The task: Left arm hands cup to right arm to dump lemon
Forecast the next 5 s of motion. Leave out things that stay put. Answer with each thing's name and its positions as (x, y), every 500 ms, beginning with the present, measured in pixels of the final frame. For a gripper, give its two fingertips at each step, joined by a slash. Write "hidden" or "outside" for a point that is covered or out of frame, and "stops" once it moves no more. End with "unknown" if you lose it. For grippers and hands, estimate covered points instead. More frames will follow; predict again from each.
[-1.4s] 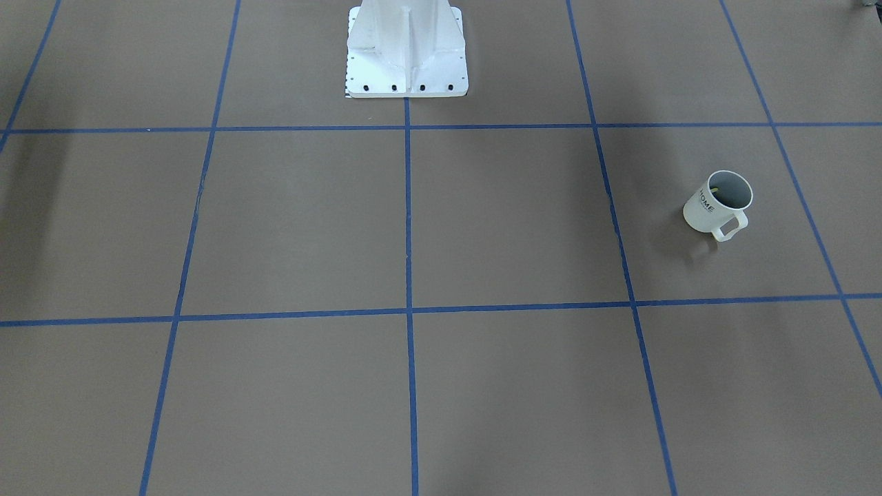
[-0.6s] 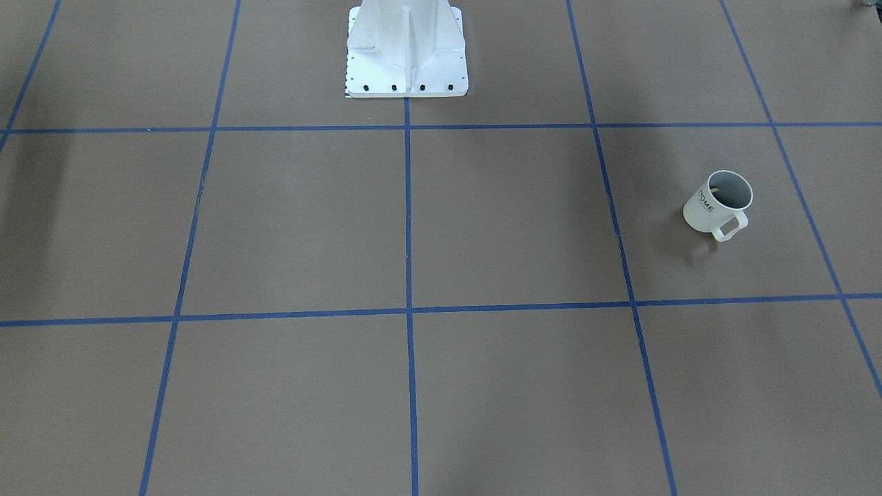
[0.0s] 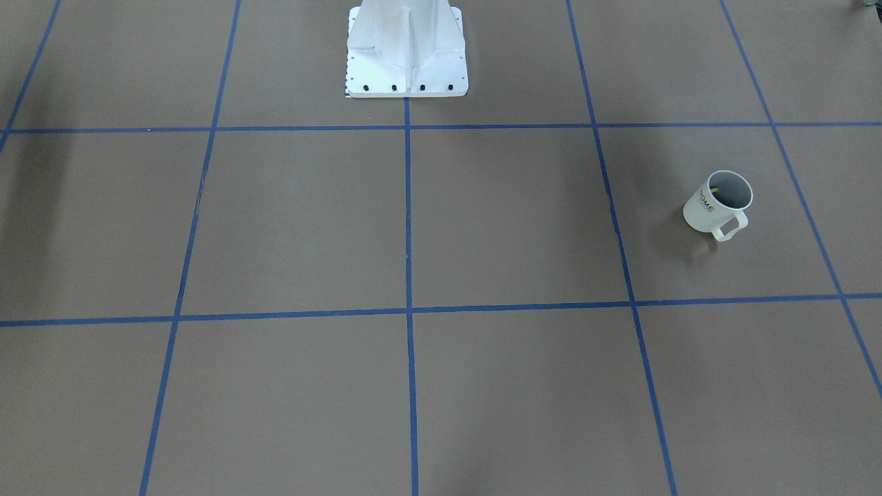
white mug: (718, 204) (718, 204) (718, 204) (718, 204) (718, 204) (716, 201) (713, 198) (704, 185) (671, 192) (614, 204) (545, 211)
yellow-green lemon slice: (714, 193) (714, 193) (714, 193) (714, 193) (714, 193) hidden hidden (701, 171) (670, 181) (610, 193) (540, 201)
robot's left gripper: outside outside outside (846, 208)/(798, 196) (785, 207)/(740, 199) (766, 195)/(729, 188) (745, 190)/(741, 190) (734, 178)/(733, 178) (710, 175)/(708, 175) (643, 192)/(641, 192) (532, 187)/(530, 188)
robot's right gripper: outside outside outside outside outside outside outside outside (21, 250)/outside (144, 276)/(80, 321) (313, 245)/(260, 291)

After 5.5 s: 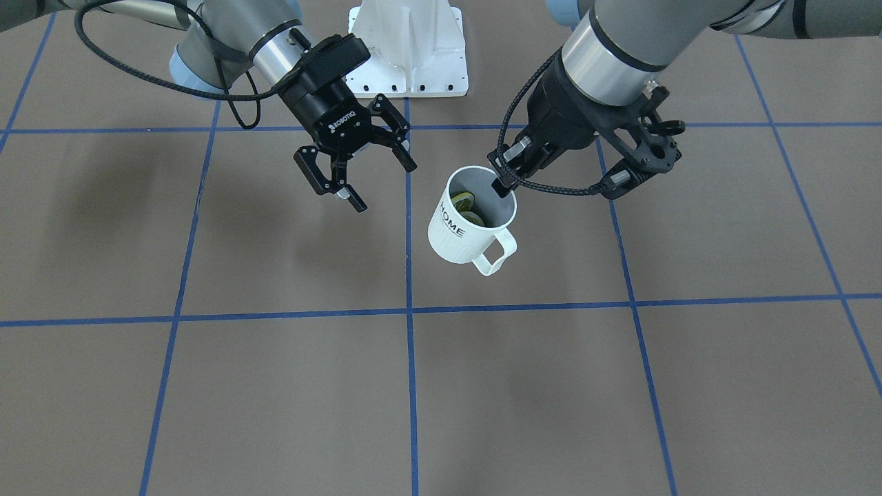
white mug: (473, 218) (456, 207) (441, 196) (429, 183) (417, 170) (406, 159) (405, 156) (403, 153) (401, 153) (397, 156) (386, 160)
yellow-green lemon slice: (466, 209) (450, 199) (436, 188) (424, 175) (411, 162) (401, 151) (399, 148) (397, 144) (394, 143) (391, 147) (381, 150)
robot's left gripper: (502, 190)/(500, 191) (484, 181)/(482, 181) (460, 164)/(459, 165) (442, 150)/(440, 151) (436, 141)/(434, 141) (433, 136)/(431, 137) (431, 129)/(429, 130) (429, 127)/(427, 127) (429, 125)/(427, 126) (450, 122)/(419, 131) (518, 137)/(463, 149)
robot's right gripper: (407, 177)/(360, 216) (427, 158)/(382, 192) (427, 156)/(381, 189) (427, 157)/(381, 190) (426, 157)/(380, 190) (426, 157)/(379, 190) (425, 158)/(379, 190) (425, 158)/(378, 191) (423, 161)/(380, 191) (419, 165)/(377, 194) (407, 174)/(365, 202)

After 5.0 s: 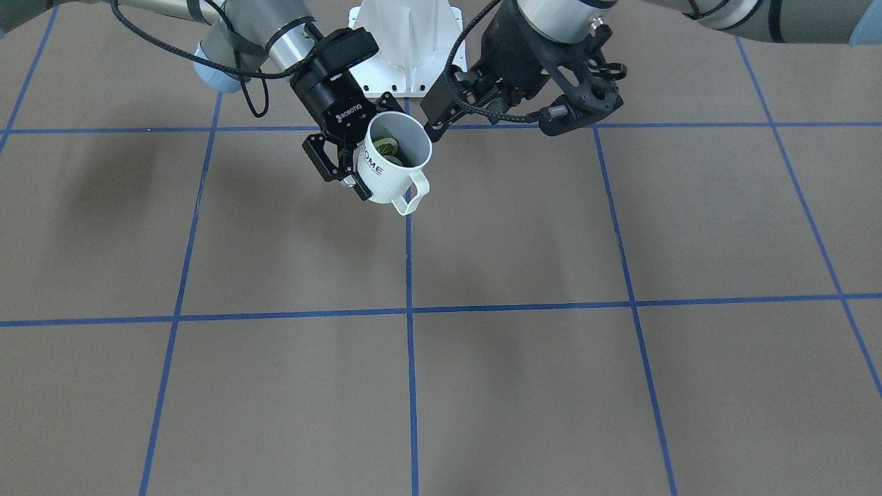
white mug: (393, 160) (309, 156) (225, 152) (154, 149) hidden hidden hidden hidden hidden hidden hidden
yellow-green lemon slice: (387, 150) (306, 147) (225, 144) (157, 142) hidden hidden hidden hidden hidden hidden hidden
robot's left gripper: (509, 133)/(454, 146) (654, 180)/(601, 183) (803, 209)/(743, 199) (829, 212)/(767, 200) (843, 216)/(782, 203) stops
robot's right gripper: (408, 173)/(367, 201) (374, 193)/(326, 221) (279, 185)/(222, 210) (173, 153)/(116, 175) (61, 150)/(18, 175) outside outside outside outside outside outside

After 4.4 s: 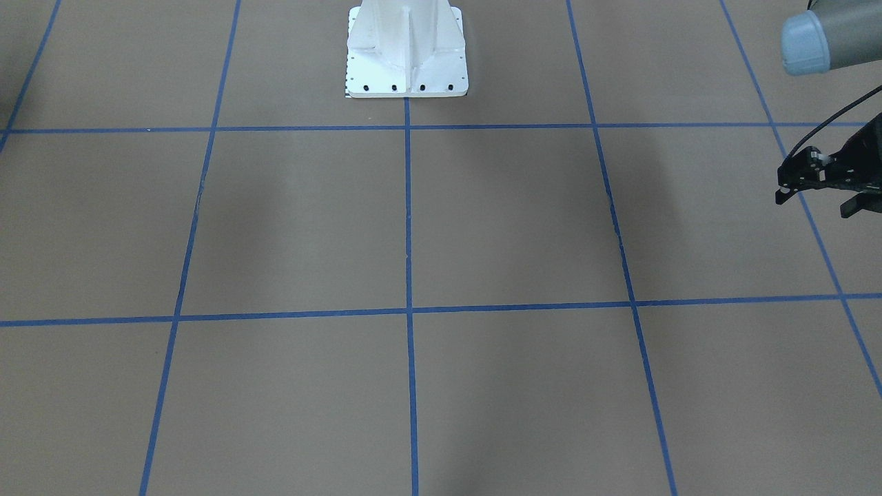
robot's left gripper: (842, 214)/(781, 201) (842, 215)/(781, 202) (841, 215)/(780, 202) (840, 215)/(779, 202) (840, 215)/(779, 202) (840, 216)/(779, 203) (836, 214)/(776, 201) (834, 213)/(775, 199) (833, 213)/(774, 199) (824, 211)/(766, 200) (790, 215)/(733, 210)

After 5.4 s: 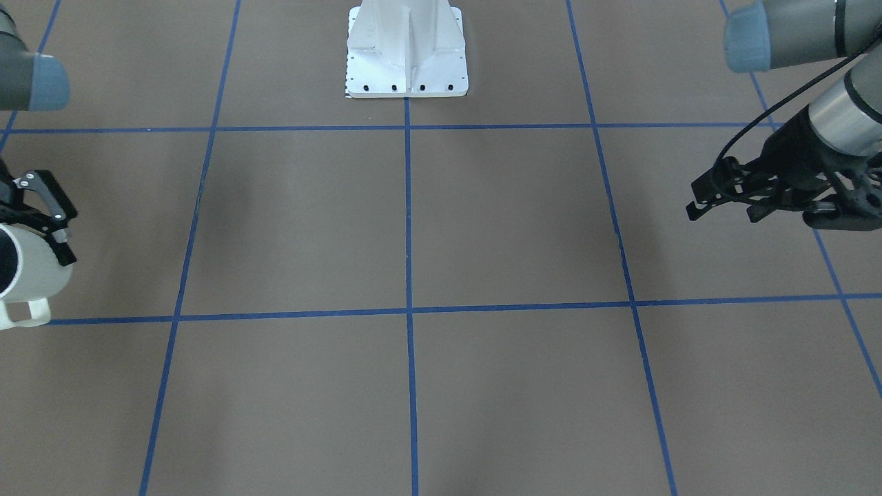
white mug: (25, 271) (190, 258) (353, 244) (376, 237) (386, 234) stops
robot's left gripper: (720, 220)/(663, 219) (598, 219)/(538, 218) (544, 235)/(479, 236) (504, 242)/(441, 245) (476, 233)/(414, 235) (448, 225)/(403, 224) (432, 224)/(408, 223) (432, 224)/(408, 224) (428, 224)/(411, 224) (427, 224)/(412, 224) (422, 225)/(420, 225)
robot's right gripper: (102, 272)/(29, 297) (275, 257)/(210, 271) (368, 255)/(312, 265) (404, 253)/(348, 260) (411, 247)/(355, 255) stops

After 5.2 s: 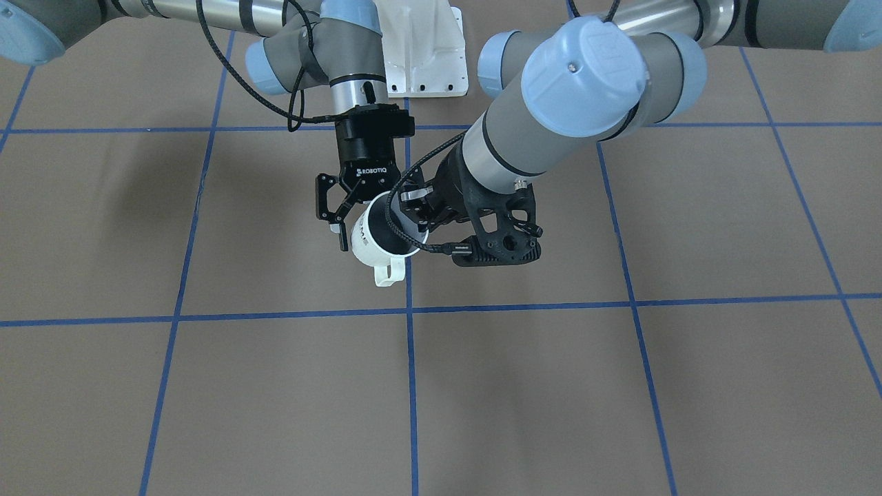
white mug: (390, 234) (390, 234) (390, 234) (400, 245) (423, 268) (458, 289) (546, 305) (621, 282) (692, 246) (727, 231) (727, 234)
robot's left gripper: (423, 226)/(421, 226) (424, 227)/(422, 227) (422, 227)/(420, 227) (426, 231)/(424, 231) (449, 250)/(446, 250) (492, 278)/(490, 278) (579, 301)/(577, 301) (681, 268)/(679, 268) (749, 226)/(747, 226) (762, 222)/(760, 222) (756, 231)/(754, 231)
robot's right gripper: (408, 244)/(347, 252) (407, 243)/(346, 251) (411, 234)/(353, 241) (410, 226)/(352, 234) (408, 220)/(349, 229) (385, 247)/(324, 259) (291, 292)/(225, 303) (181, 301)/(106, 315) (53, 297)/outside outside outside

